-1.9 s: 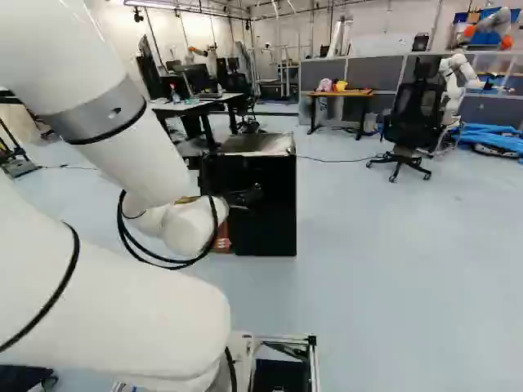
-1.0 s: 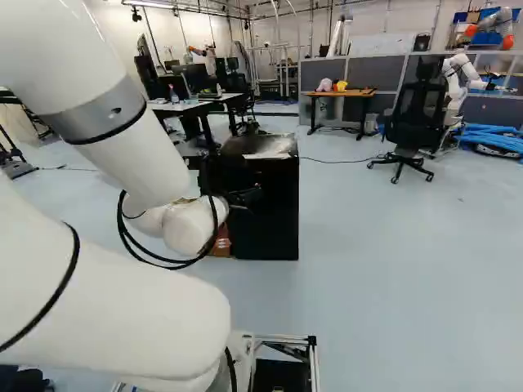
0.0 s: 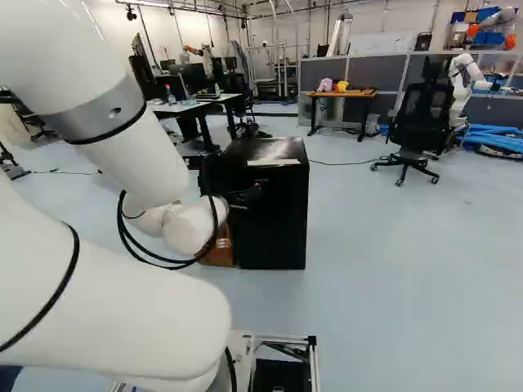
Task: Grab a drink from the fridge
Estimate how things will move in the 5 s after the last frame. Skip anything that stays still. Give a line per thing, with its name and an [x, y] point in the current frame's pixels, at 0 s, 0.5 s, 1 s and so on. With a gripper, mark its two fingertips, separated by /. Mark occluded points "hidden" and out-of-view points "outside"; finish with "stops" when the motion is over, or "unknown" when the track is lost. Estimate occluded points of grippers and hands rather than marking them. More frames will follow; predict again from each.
black mini fridge door: [269, 217] [278, 222] [286, 226] stops
black gripper with orange fingertips: [219, 180]/[259, 185] [219, 180]/[259, 185] [219, 180]/[259, 185] [219, 180]/[259, 185] [217, 179]/[256, 185] [214, 177]/[254, 183] [214, 177]/[252, 184] [216, 180]/[250, 187] [216, 184]/[248, 191] [214, 185]/[245, 193] [212, 186]/[241, 193]

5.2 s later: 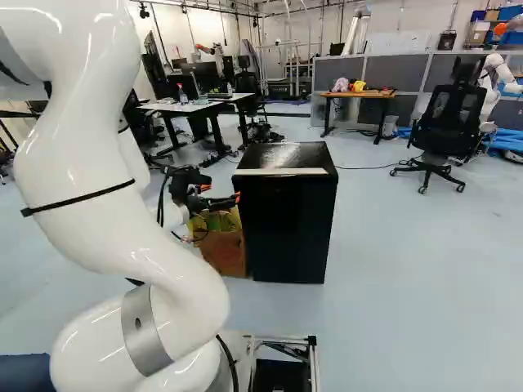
black gripper with orange fingertips: [211, 186]/[239, 193] [210, 185]/[236, 192] [216, 181]/[240, 190] [221, 178]/[244, 189] [227, 179]/[248, 190] [230, 178]/[249, 190] [232, 176]/[250, 190] [234, 177]/[252, 190] stops

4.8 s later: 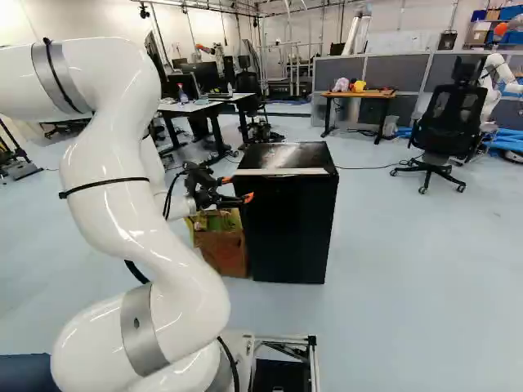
black gripper with orange fingertips: [234, 178]/[253, 194] [233, 179]/[252, 194] [233, 178]/[251, 194] [233, 178]/[251, 193] [234, 177]/[251, 194] [234, 177]/[252, 194] [235, 177]/[252, 194] [237, 178]/[253, 196] [236, 181]/[253, 198] [235, 187]/[252, 204] [232, 192]/[253, 209]

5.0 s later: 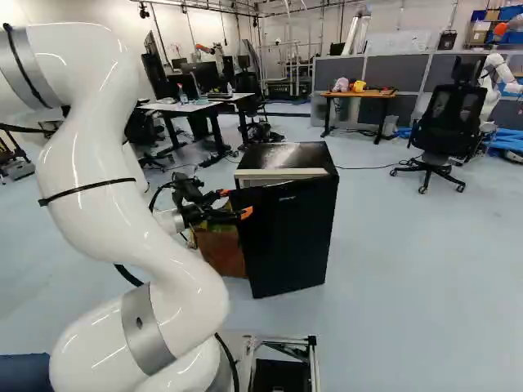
black mini fridge door: [285, 235] [286, 238] [287, 240] [288, 244] [292, 248] [297, 253] [304, 258] [311, 261] [314, 262] stops
black gripper with orange fingertips: [232, 192]/[253, 209] [234, 195]/[254, 213] [239, 200]/[259, 218] [246, 205]/[264, 226] [256, 212]/[273, 236] [270, 221]/[282, 251] [286, 229]/[288, 266] [302, 235]/[292, 281] [305, 234]/[292, 279] [308, 233]/[293, 278] [313, 229]/[297, 271]

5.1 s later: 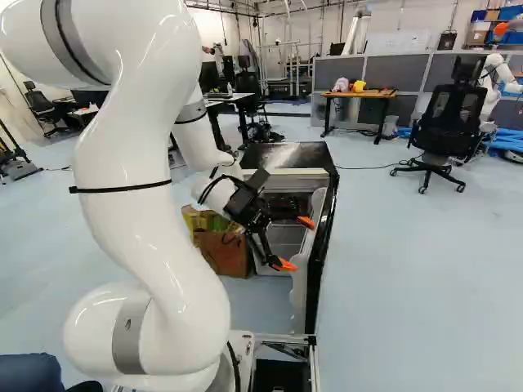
black mini fridge door: [318, 264] [320, 264] [327, 266] [339, 267] [356, 267] [370, 266] [377, 265] stops
black gripper with orange fingertips: [315, 228]/[297, 269] [322, 224]/[302, 261] [331, 220]/[309, 255] [343, 217]/[318, 250] [358, 213]/[331, 246] [374, 212]/[342, 244] [377, 211]/[347, 244] [372, 204]/[353, 240] [361, 193]/[357, 230] [346, 184]/[355, 218] [331, 176]/[351, 207]

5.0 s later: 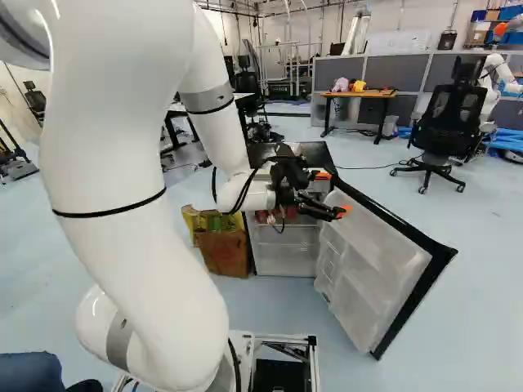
black gripper with orange fingertips: [331, 176]/[351, 207] [314, 175]/[342, 198] [295, 180]/[329, 196] [278, 187]/[313, 198] [258, 197]/[295, 203] [246, 203]/[282, 207] [245, 207]/[281, 211] [248, 210]/[283, 214] [254, 214]/[287, 217] [259, 215]/[291, 218] [264, 215]/[295, 218]

